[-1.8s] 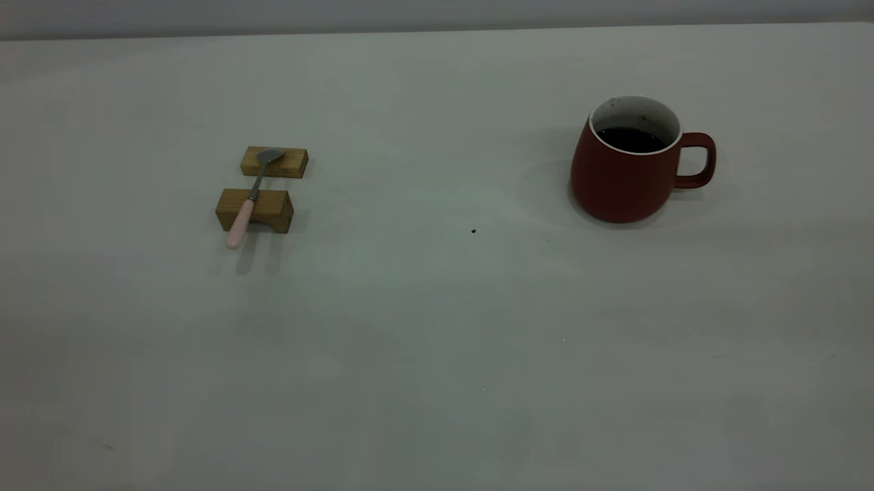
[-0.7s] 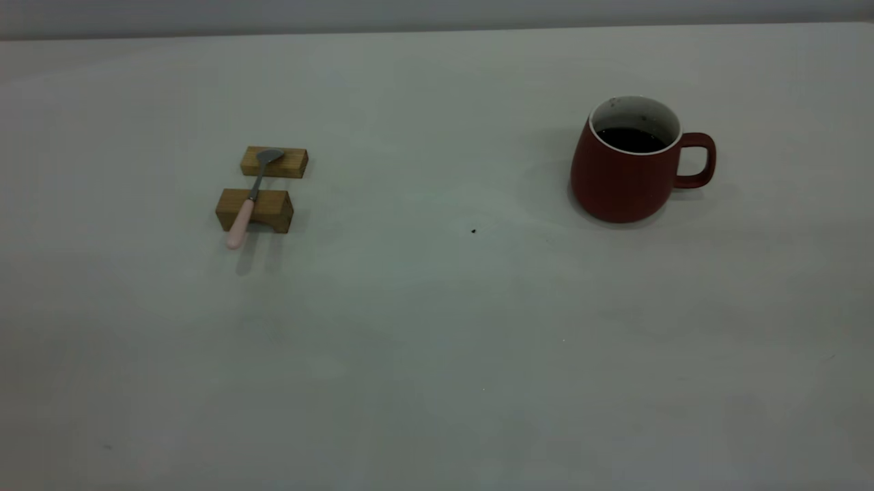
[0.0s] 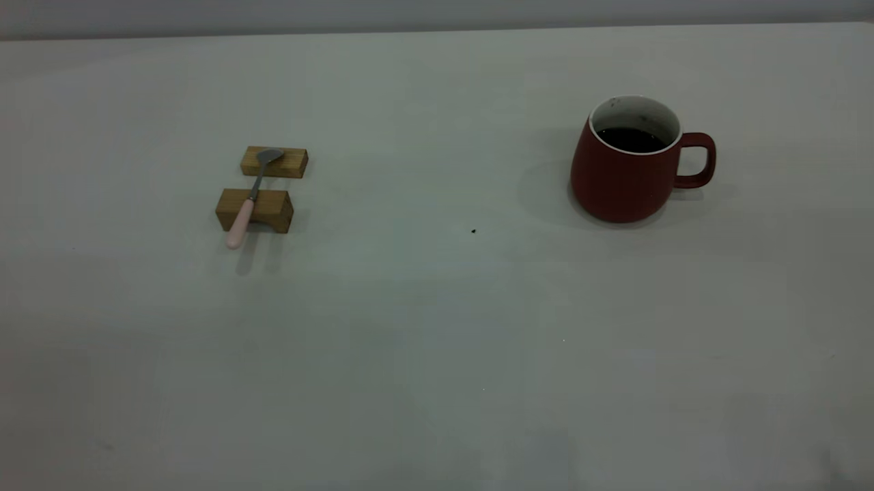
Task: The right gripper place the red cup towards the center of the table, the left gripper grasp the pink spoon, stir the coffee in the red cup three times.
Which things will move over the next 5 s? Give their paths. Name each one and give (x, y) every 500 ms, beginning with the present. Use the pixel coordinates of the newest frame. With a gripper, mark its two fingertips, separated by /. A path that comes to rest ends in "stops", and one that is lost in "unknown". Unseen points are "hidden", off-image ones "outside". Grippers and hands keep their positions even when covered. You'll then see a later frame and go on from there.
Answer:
red cup: (635, 160) (635, 160) (635, 160) (635, 160) (635, 160) (626, 157) (571, 154) (504, 151) (447, 152) (425, 155) (425, 155)
robot's right gripper: outside outside (761, 71)/(802, 21) (763, 108)/(787, 65) (743, 131)/(759, 90) (689, 147)/(699, 109) (637, 156)/(650, 120) (542, 170)/(555, 132) (463, 164)/(475, 125) (503, 43)/(535, 22) (802, 23)/outside

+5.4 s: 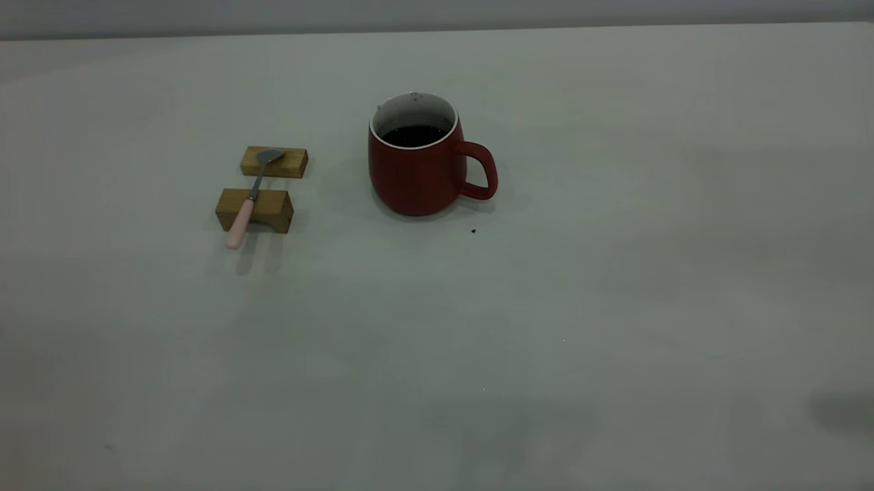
pink-handled spoon: (253, 199) (253, 199) (253, 199) (253, 199) (253, 199) (253, 199) (253, 199) (253, 199) (253, 199) (252, 199) (247, 178)
robot's left gripper: outside outside outside outside outside outside outside/(67, 132) (174, 190)/(235, 190) (201, 229)/(259, 229) (217, 245)/(269, 244) (230, 240)/(246, 239)

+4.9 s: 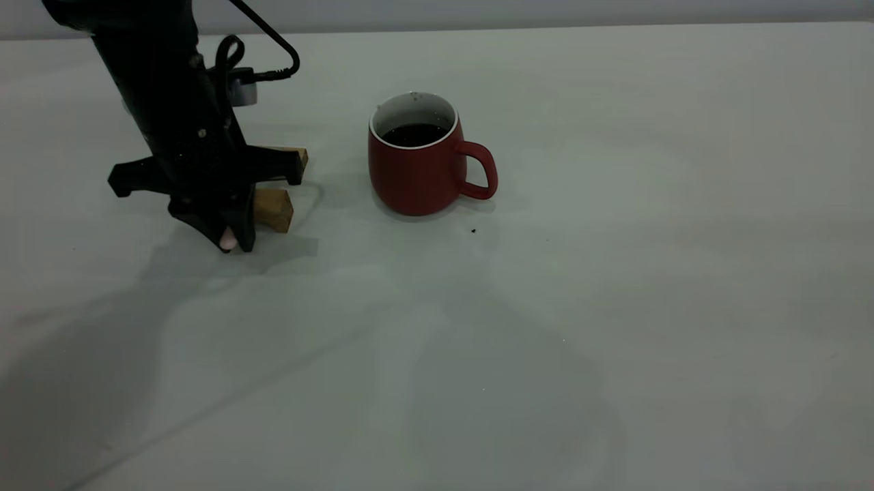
pink-handled spoon: (247, 199) (251, 73) (375, 17) (411, 45) (431, 90) (430, 100) (432, 99) (439, 107) (445, 107) (430, 113) (420, 120)
robot's left gripper: (234, 245)/(249, 244) (271, 111)/(286, 101) outside outside (481, 41)/(474, 34) (448, 63)/(442, 56) (498, 53)/(492, 46) (453, 77)/(448, 72) (504, 73)/(498, 66) (457, 80)/(452, 74) (464, 74)/(460, 69)

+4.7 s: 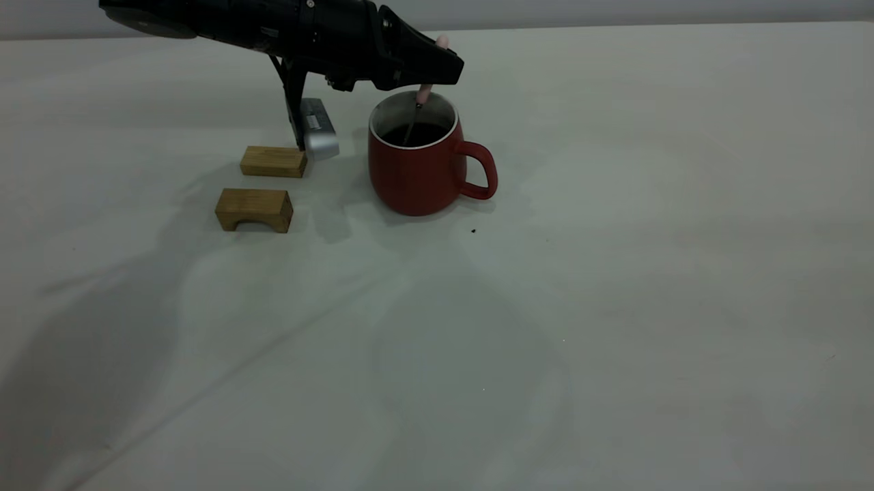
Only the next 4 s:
pink-handled spoon: (417, 110) (422, 124) (436, 115) stops
robot's left gripper: (459, 72)/(454, 67) (460, 96)/(456, 88) (422, 96)/(431, 57) (211, 15)/outside outside outside outside outside outside

